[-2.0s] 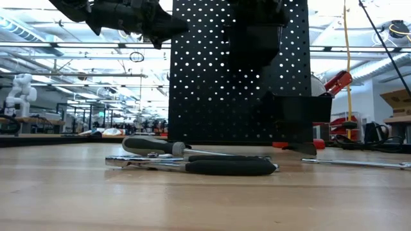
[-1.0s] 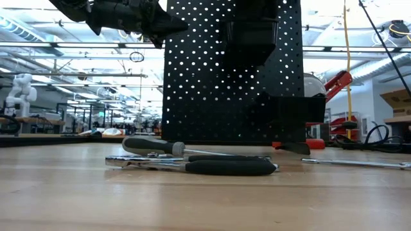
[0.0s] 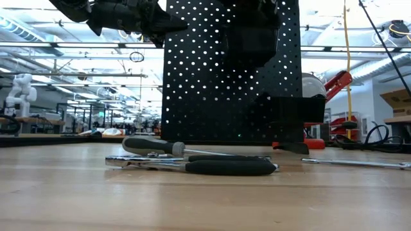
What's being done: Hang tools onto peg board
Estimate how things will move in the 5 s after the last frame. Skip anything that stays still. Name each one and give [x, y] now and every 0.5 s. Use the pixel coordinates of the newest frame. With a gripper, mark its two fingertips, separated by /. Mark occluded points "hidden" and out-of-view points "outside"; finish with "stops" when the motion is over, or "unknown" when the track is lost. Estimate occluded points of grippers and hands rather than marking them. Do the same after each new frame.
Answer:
black pegboard with bins: [232, 69] [232, 69] [232, 69] [232, 69] [232, 69] [228, 66] [224, 64] [223, 69] [225, 69] stops
robot's left gripper: [187, 26]/[186, 23] [186, 26]/[185, 23] [186, 26]/[185, 23] [187, 26]/[185, 22] [187, 23]/[185, 19] [188, 18]/[187, 12] [186, 23]/[186, 19] [186, 22]/[186, 19] [185, 19]/[184, 16] stops
robot's right gripper: [237, 53]/[242, 55] [235, 51]/[238, 52] [237, 8]/[239, 10] outside outside outside outside outside outside/[318, 9] outside [240, 16]/[239, 17]

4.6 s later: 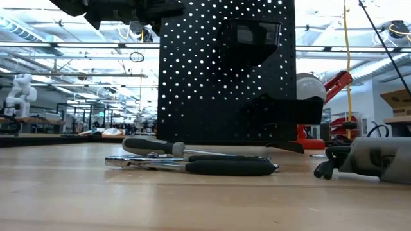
robot's right gripper: outside [240, 20]/[238, 21] outside outside [238, 22]/[246, 22] [234, 47]/[239, 45] [234, 58]/[236, 57] [234, 55]/[234, 52] [233, 55]/[233, 54] [235, 49]/[232, 46] [230, 54]/[228, 52]

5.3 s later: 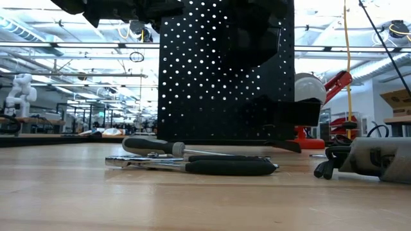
clear case with dark insert: hidden hidden hidden hidden hidden hidden hidden [327, 3] [308, 46] [277, 119] [277, 155]
robot's left gripper: [185, 20]/[183, 17] [185, 20]/[183, 18] [185, 20]/[183, 18] [184, 19]/[183, 17] [185, 19]/[183, 16] [185, 23]/[182, 19] [179, 2]/outside outside outside outside outside
robot's right gripper: [232, 51]/[228, 49] [231, 55]/[228, 54] [230, 54]/[228, 54] [229, 40]/[228, 39] outside outside outside outside [284, 25]/[281, 27] [244, 110]/[243, 109] [231, 83]/[230, 82]

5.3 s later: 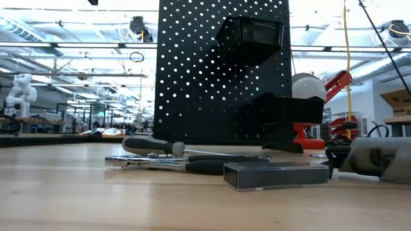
robot's left gripper: outside outside outside [130, 32]/[130, 32] [127, 58]/[127, 58] [120, 53]/[120, 53] [110, 57]/[110, 57] [112, 62]/[112, 61] stops
robot's right gripper: outside outside outside [336, 24]/[336, 24] [329, 41]/[329, 41] [330, 41]/[330, 41] [335, 54]/[335, 54] [345, 32]/[345, 32] [331, 42]/[330, 43] stops

